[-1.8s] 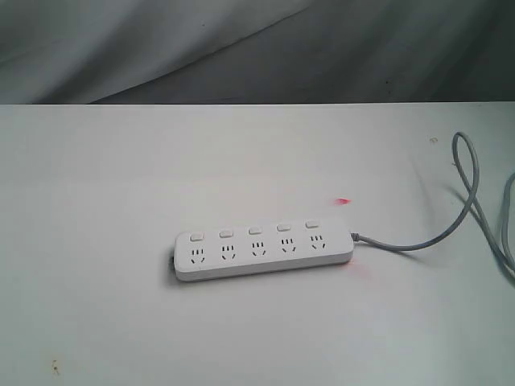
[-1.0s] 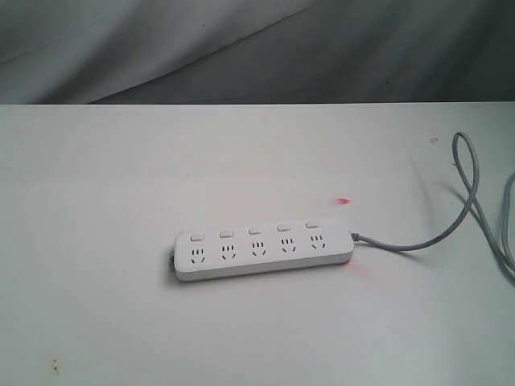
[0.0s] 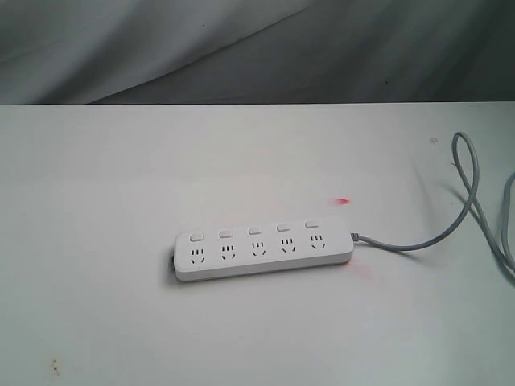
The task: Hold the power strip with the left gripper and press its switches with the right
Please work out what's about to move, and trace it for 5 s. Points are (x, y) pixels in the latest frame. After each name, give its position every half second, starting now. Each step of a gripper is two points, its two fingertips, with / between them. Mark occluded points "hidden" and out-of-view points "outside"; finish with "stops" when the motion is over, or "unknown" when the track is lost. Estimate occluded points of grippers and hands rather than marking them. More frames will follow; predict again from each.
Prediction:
robot's left gripper: outside (100, 146)/(101, 146) (157, 178)/(157, 178) (164, 179)/(164, 179) (159, 199)/(159, 201) (165, 200)/(172, 260) (170, 208)/(179, 261) (186, 216)/(192, 267) (195, 218)/(201, 270) (195, 233)/(201, 283) (196, 236)/(201, 278)

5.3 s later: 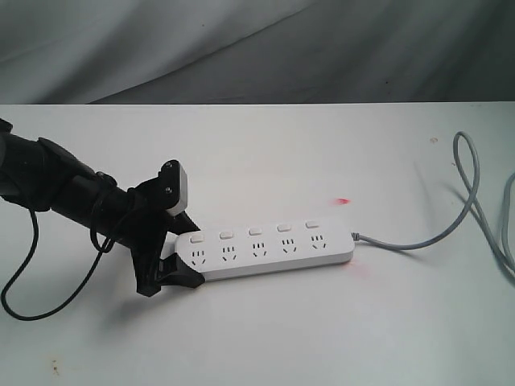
robot's right gripper: outside outside outside outside outside outside outside outside (377, 33)/(377, 33) (253, 154)/(258, 131) (224, 172)/(231, 148)

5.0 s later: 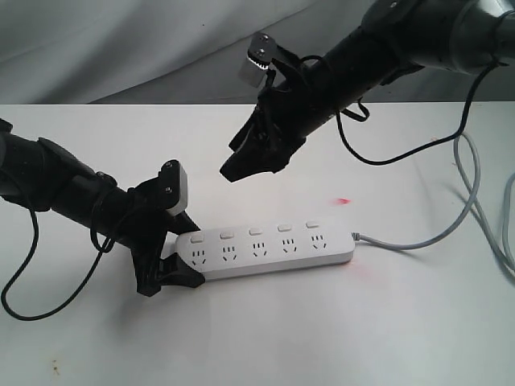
robot's right gripper: (224, 172)/(231, 148) (228, 214)/(233, 187) (198, 235)/(204, 204) (192, 231)/(200, 202) (187, 233)/(196, 203) (185, 230)/(194, 200) (184, 235)/(193, 205) (191, 239)/(199, 210) (194, 243)/(202, 213) (191, 241)/(201, 212) (185, 240)/(195, 210)

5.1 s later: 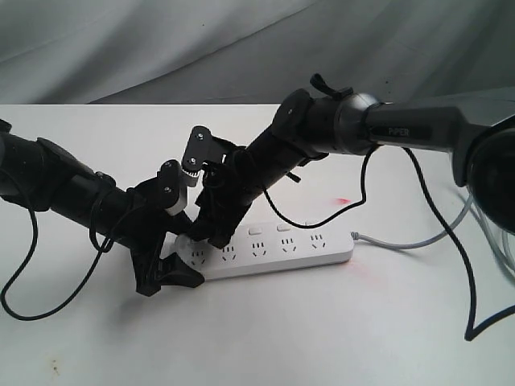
robot's right gripper: (187, 240)/(195, 209) (234, 211)/(237, 184) (219, 226)/(222, 198) (220, 229)/(224, 201) (221, 235)/(226, 208) (223, 239)/(228, 211) (223, 240)/(227, 211) (221, 238)/(227, 210) (215, 239)/(222, 211) (244, 176)/(249, 148) (248, 223)/(251, 196)

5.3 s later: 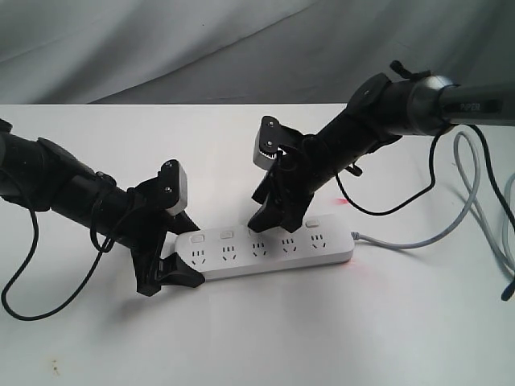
robot's right gripper: (250, 228)/(254, 201) (250, 226)/(254, 200) (250, 231)/(254, 205) (254, 232)/(258, 207) (245, 236)/(249, 210) (271, 170)/(275, 143) (277, 205)/(279, 180) (277, 227)/(277, 202) (268, 227)/(271, 202) (279, 221)/(282, 196) (281, 225)/(283, 200)

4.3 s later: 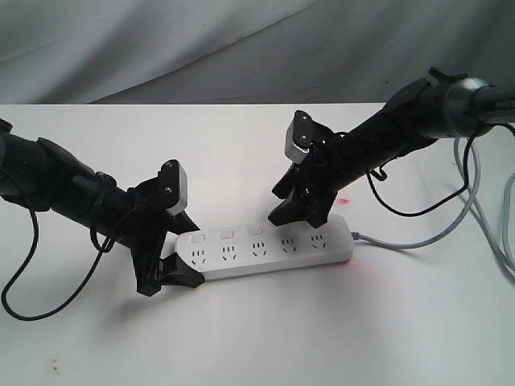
robot's right gripper: (271, 222)/(274, 196) (281, 224)/(283, 199) (282, 228)/(285, 203) (271, 233)/(275, 208) (277, 230)/(281, 207) (280, 222)/(285, 198) (312, 186)/(315, 160) (310, 217)/(312, 193) (310, 219)/(313, 195) (308, 222)/(312, 199) (301, 227)/(306, 205)

